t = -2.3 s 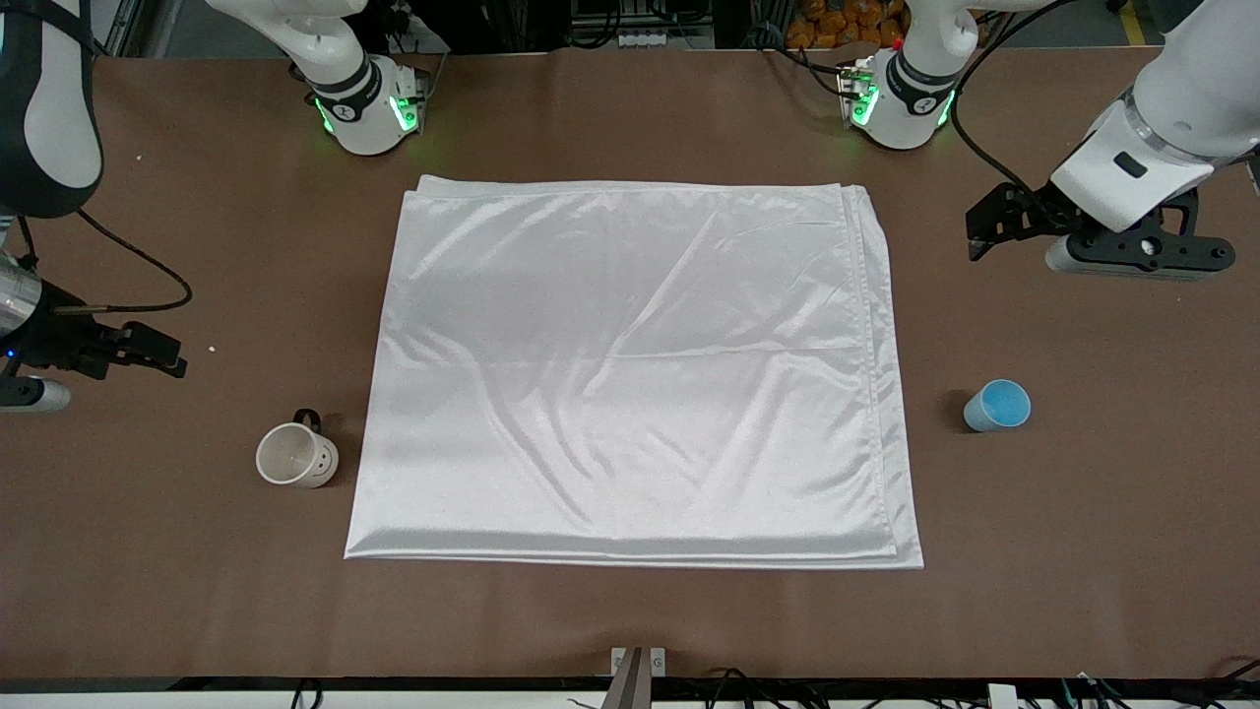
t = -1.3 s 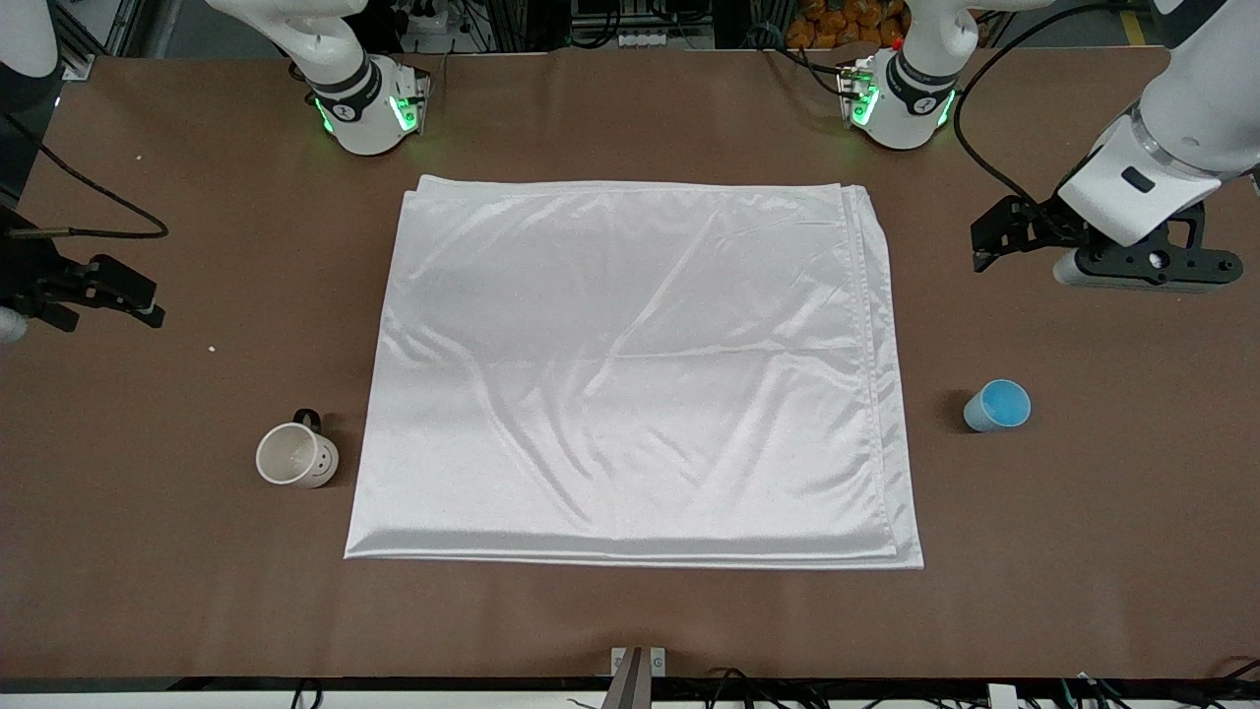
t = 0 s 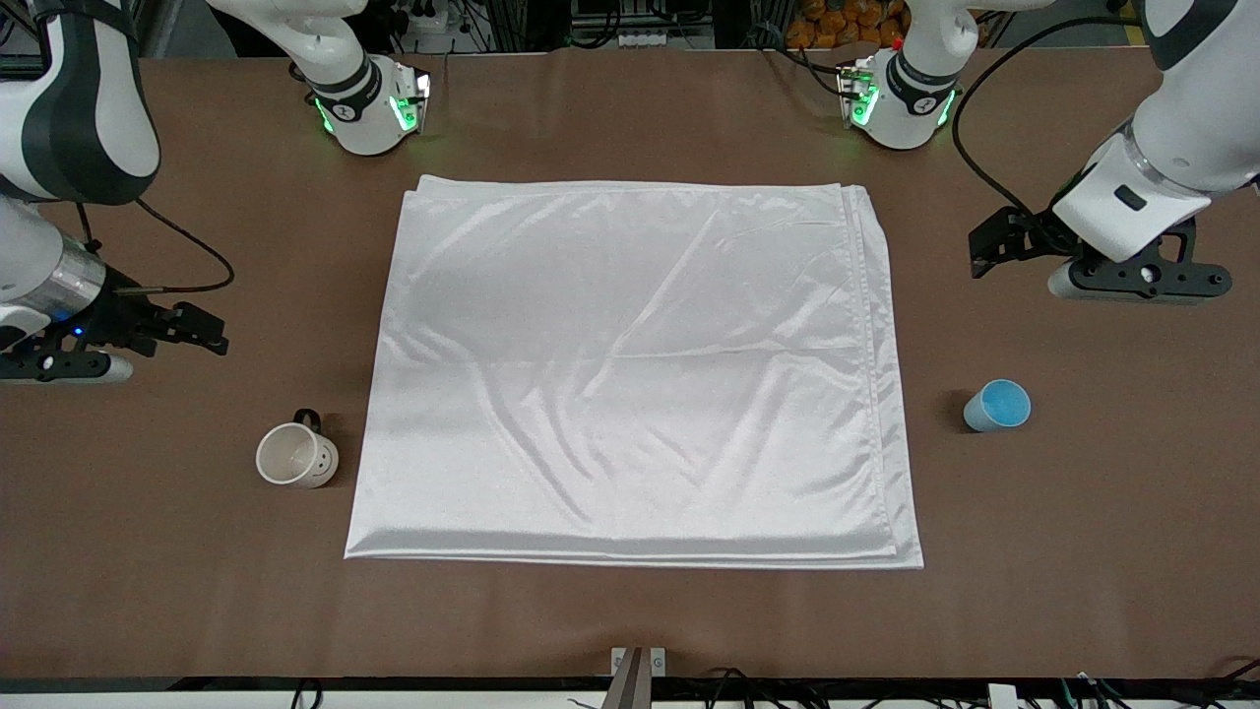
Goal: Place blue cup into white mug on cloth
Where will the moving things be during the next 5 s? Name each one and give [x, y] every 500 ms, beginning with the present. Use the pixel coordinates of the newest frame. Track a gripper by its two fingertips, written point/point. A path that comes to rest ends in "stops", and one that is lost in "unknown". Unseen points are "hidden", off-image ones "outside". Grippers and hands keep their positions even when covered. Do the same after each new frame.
white mug: [297, 453] [297, 453] [297, 453] [297, 453] [297, 453] [297, 453] [298, 454] [304, 460] [388, 437] [492, 408] [576, 396]
blue cup: [996, 406] [996, 406] [996, 406] [996, 406] [996, 406] [996, 406] [994, 408] [993, 409] [1005, 412] [1022, 416] [1027, 398]
robot's left gripper: [975, 274]/[1056, 278] [992, 313]/[1067, 316] [987, 342]/[1055, 345] [979, 364]/[1042, 364] [972, 392]/[1031, 393] [955, 404]/[1011, 405] [946, 402]/[1001, 403] [960, 405]/[987, 405] [974, 408]/[977, 408] [1005, 411]/[1007, 411] [1037, 378]/[1040, 378]
robot's right gripper: [156, 350]/[222, 348] [178, 360]/[241, 360] [219, 374]/[277, 374] [234, 386]/[289, 386] [250, 399]/[302, 400] [277, 407]/[322, 407] [289, 419]/[319, 419] [301, 427]/[311, 427] [352, 410]/[363, 411] [488, 365]/[500, 365] [601, 342]/[613, 342]

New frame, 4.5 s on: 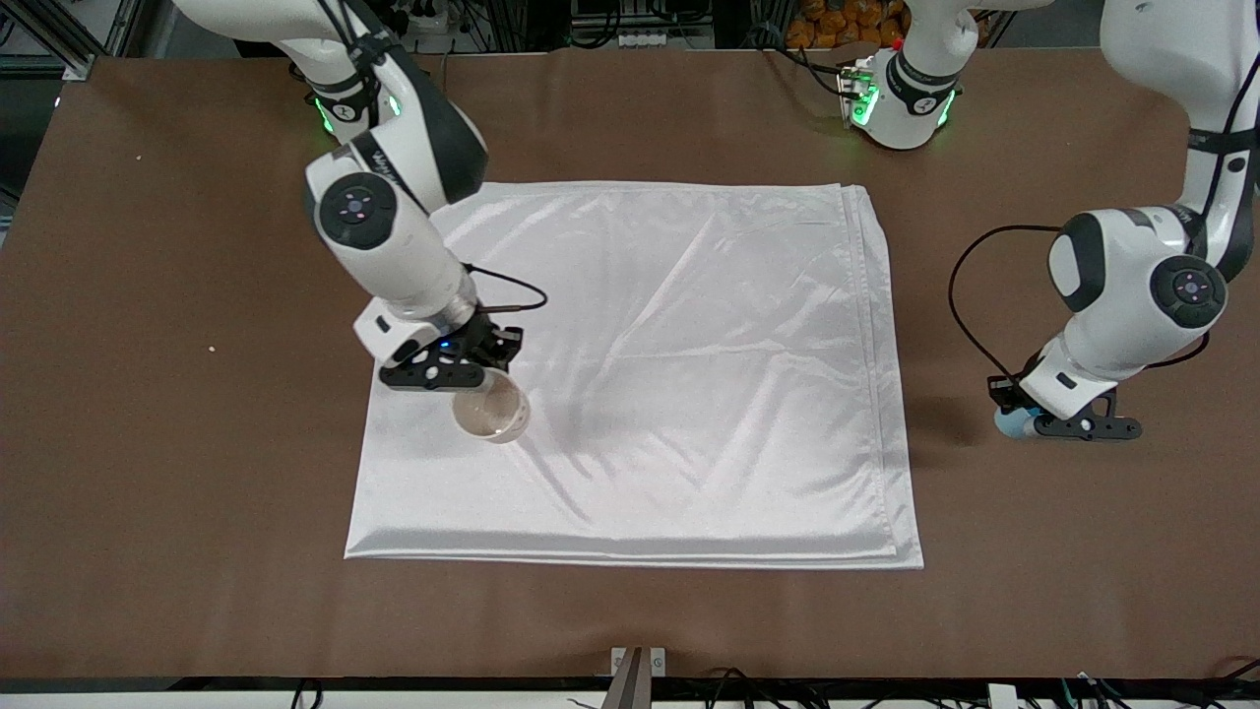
white mug: [492, 408] [576, 396] [646, 386] stops
blue cup: [1022, 416] [1027, 398] [1021, 386] [963, 397] [887, 410] [810, 424] [728, 422] [658, 410] [653, 402] [648, 393] [646, 389]
robot's left gripper: [1005, 411]/[1007, 411] [1037, 378]/[1040, 378] [1003, 371]/[1006, 371] [946, 389]/[949, 390] [885, 425]/[888, 426] [796, 427]/[799, 427] [705, 405]/[708, 405] [637, 402]/[640, 402] [629, 383]/[632, 383] [637, 370]/[640, 369] [626, 364]/[667, 363]
robot's right gripper: [488, 365]/[500, 365] [601, 342]/[613, 342] [642, 351]/[653, 350] [643, 352]/[654, 351] [624, 354]/[658, 352] [580, 323]/[641, 325] [454, 295]/[527, 303] [252, 295]/[333, 298] [122, 308]/[209, 307] [114, 311]/[195, 310] [135, 323]/[214, 318]

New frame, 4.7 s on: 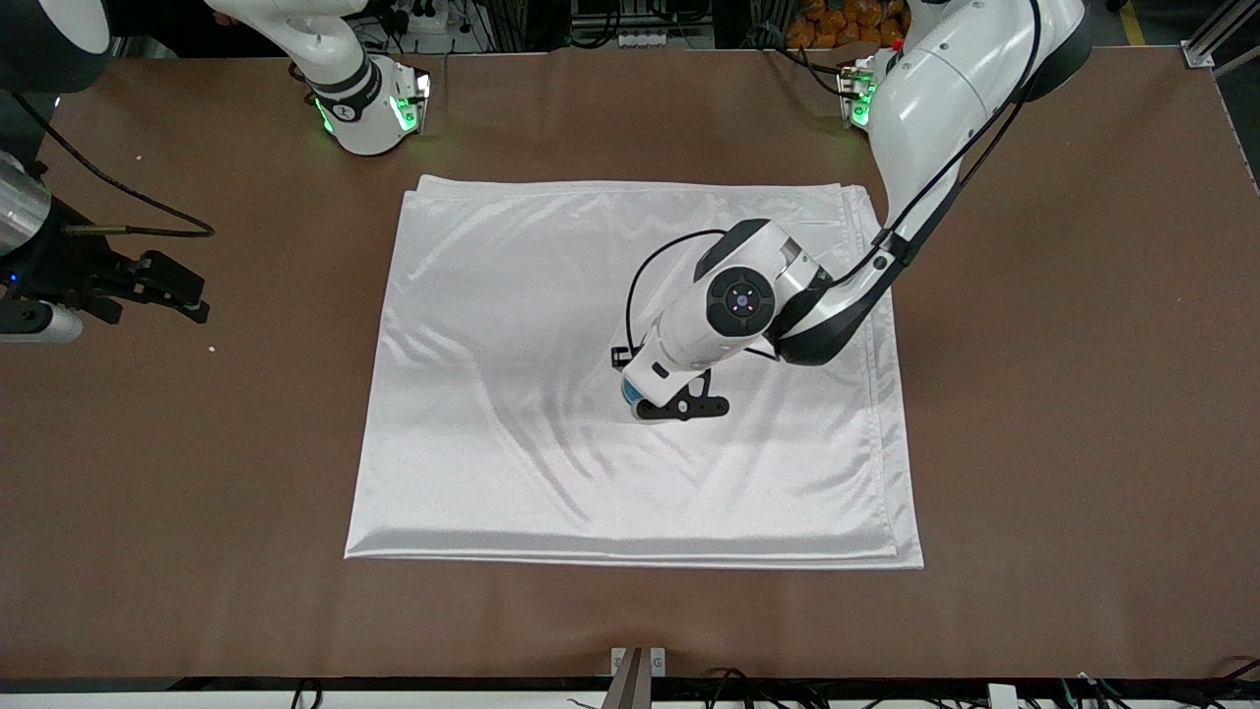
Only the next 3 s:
robot's left gripper: [631, 369]/[646, 369] [642, 355]/[698, 353] [757, 341]/[827, 336] [921, 292]/[1001, 293] [1012, 262]/[1095, 262] stops
robot's right gripper: [123, 316]/[203, 316] [138, 323]/[217, 318] [148, 324]/[226, 318] [171, 326]/[250, 317] [176, 333]/[253, 324] stops

